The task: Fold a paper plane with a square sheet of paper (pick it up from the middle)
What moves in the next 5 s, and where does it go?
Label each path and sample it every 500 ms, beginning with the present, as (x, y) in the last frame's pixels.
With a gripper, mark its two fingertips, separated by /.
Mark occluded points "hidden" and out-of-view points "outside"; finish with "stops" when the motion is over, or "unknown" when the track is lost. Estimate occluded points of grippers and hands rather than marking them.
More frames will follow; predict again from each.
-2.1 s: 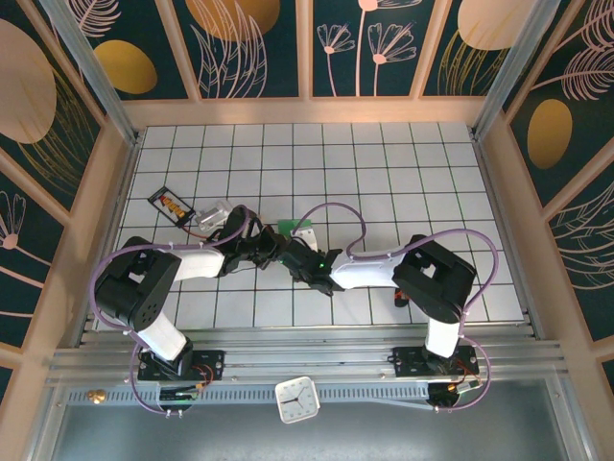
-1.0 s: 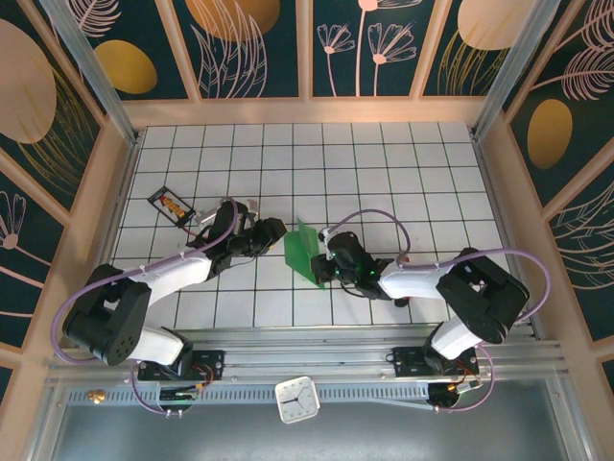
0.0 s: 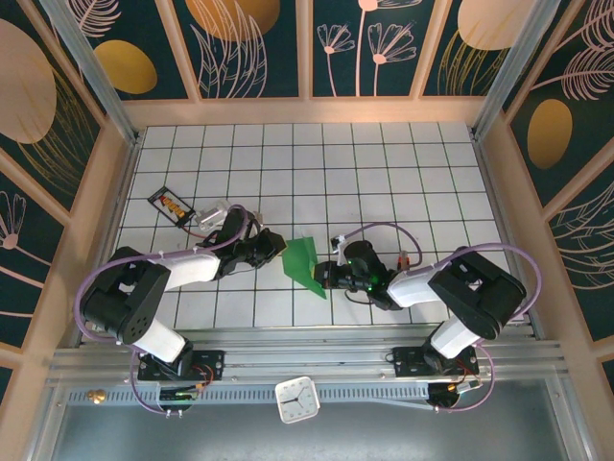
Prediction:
green folded paper: (302, 264) (304, 265) (307, 266) (308, 267) (310, 267) (311, 267) (311, 267) (312, 269) (317, 273) stops
robot's left gripper: (283, 247)/(285, 245) (287, 235)/(295, 230) (297, 231)/(308, 222) (303, 236)/(311, 229) (308, 236)/(311, 234) (307, 238)/(308, 238) (305, 237)/(305, 236) (300, 239)/(305, 237) (280, 228)/(291, 224) (294, 244)/(298, 242) (302, 246)/(302, 245)
robot's right gripper: (313, 271)/(314, 271) (316, 275)/(316, 275) (319, 275)/(319, 275) (319, 275)/(320, 275) (320, 276)/(320, 276) (322, 277)/(322, 277) (322, 277)/(322, 277) (323, 278)/(323, 278) (326, 283)/(326, 283) (330, 287)/(330, 287) (326, 281)/(326, 281)

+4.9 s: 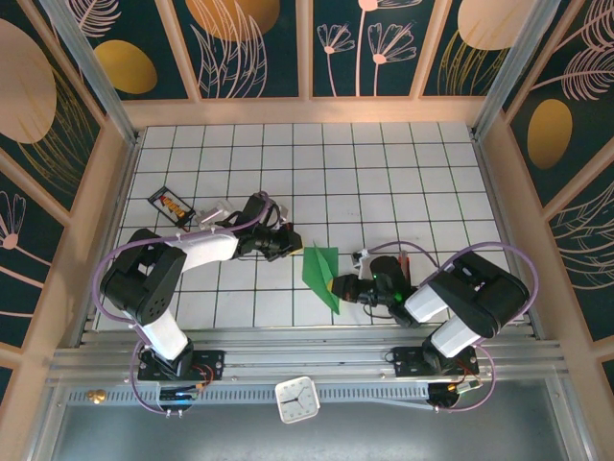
green folded paper: (321, 276) (304, 268) (297, 265) (303, 266) (307, 264) (308, 263) (307, 263) (306, 262) stops
robot's left gripper: (302, 247)/(302, 247) (272, 233)/(272, 232) (271, 242)/(271, 242) (281, 248)/(281, 248) (284, 248)/(285, 248) (293, 245)/(293, 245) (304, 246)/(304, 246) (305, 246)/(305, 246) (303, 247)/(303, 247) stops
robot's right gripper: (329, 285)/(329, 285) (308, 263)/(308, 263) (311, 274)/(311, 274) (317, 275)/(317, 275) (322, 273)/(322, 273) (321, 274)/(321, 274) (321, 274)/(321, 274) (319, 272)/(319, 272) (315, 271)/(316, 271) stops

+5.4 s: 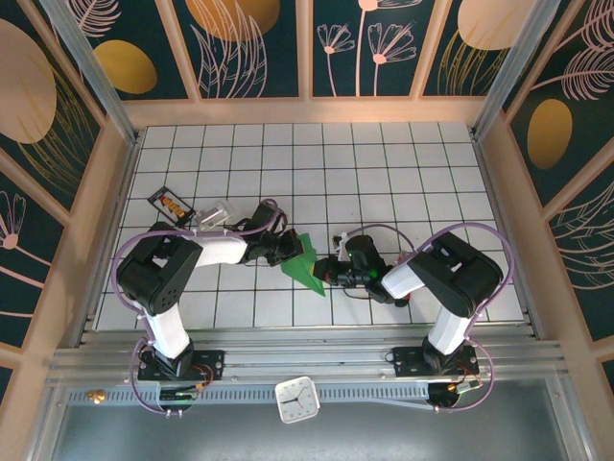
robot's right gripper: (312, 270)/(312, 271) (312, 270)/(312, 271) (311, 270)/(313, 271) (312, 271)/(314, 272) (316, 272)/(319, 273) (304, 263)/(307, 263) (309, 272)/(311, 272) (310, 277)/(312, 277) (309, 284)/(311, 283) (311, 281)/(313, 281) (314, 282)/(316, 282)

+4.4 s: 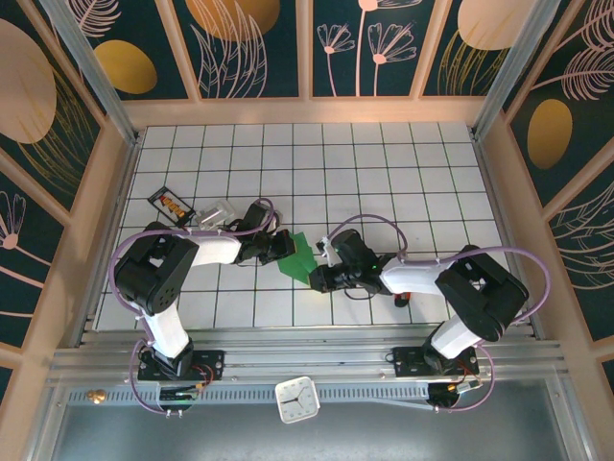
robot's left gripper: (292, 250)/(292, 250) (292, 250)/(292, 250) (292, 250)/(292, 250) (292, 250)/(292, 250) (292, 250)/(292, 250) (292, 250)/(292, 250) (291, 249)/(291, 249) (289, 248)/(290, 247) (289, 247)/(290, 247) (289, 247)/(290, 247) (288, 234)/(297, 231)
robot's right gripper: (310, 282)/(312, 282) (313, 282)/(315, 282) (315, 282)/(317, 282) (315, 283)/(317, 282) (316, 284)/(318, 283) (320, 287)/(321, 287) (328, 295)/(328, 295) (317, 276)/(317, 276) (319, 280)/(319, 280) stops

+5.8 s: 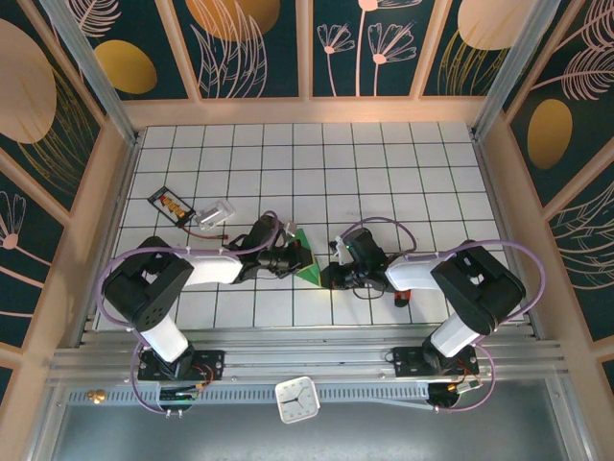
robot's left gripper: (314, 262)/(314, 262) (316, 271)/(317, 271) (317, 272)/(317, 271) (312, 268)/(312, 268) (306, 259)/(306, 259) (299, 247)/(299, 247) (287, 227)/(287, 227) (276, 229)/(277, 229) (301, 243)/(302, 243) stops

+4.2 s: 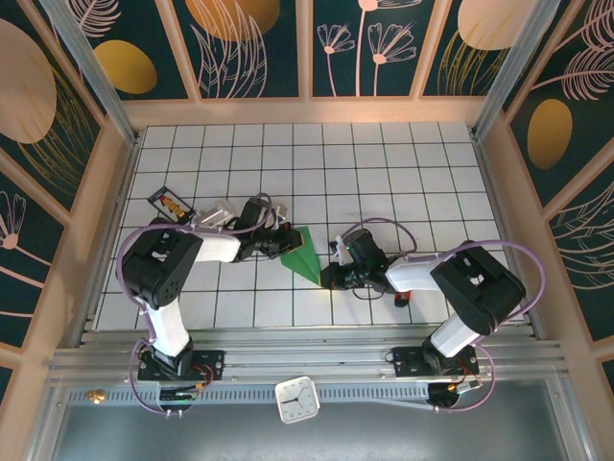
green folded paper: (300, 254) (300, 254) (300, 254) (300, 254) (300, 253) (300, 253) (299, 253) (299, 253) (301, 250) (304, 246) (308, 241)
robot's left gripper: (303, 243)/(303, 243) (300, 246)/(300, 246) (300, 246)/(301, 245) (300, 246)/(300, 246) (300, 246)/(301, 246) (299, 242)/(304, 240) (282, 217)/(292, 213) (278, 227)/(288, 223) stops
robot's right gripper: (321, 282)/(321, 282) (321, 282)/(321, 282) (312, 265)/(312, 265) (310, 273)/(311, 273) (318, 286)/(319, 286) (323, 271)/(324, 271) (312, 249)/(317, 250) (309, 251)/(313, 252) (309, 245)/(314, 245) (309, 247)/(312, 247) (314, 238)/(314, 238)

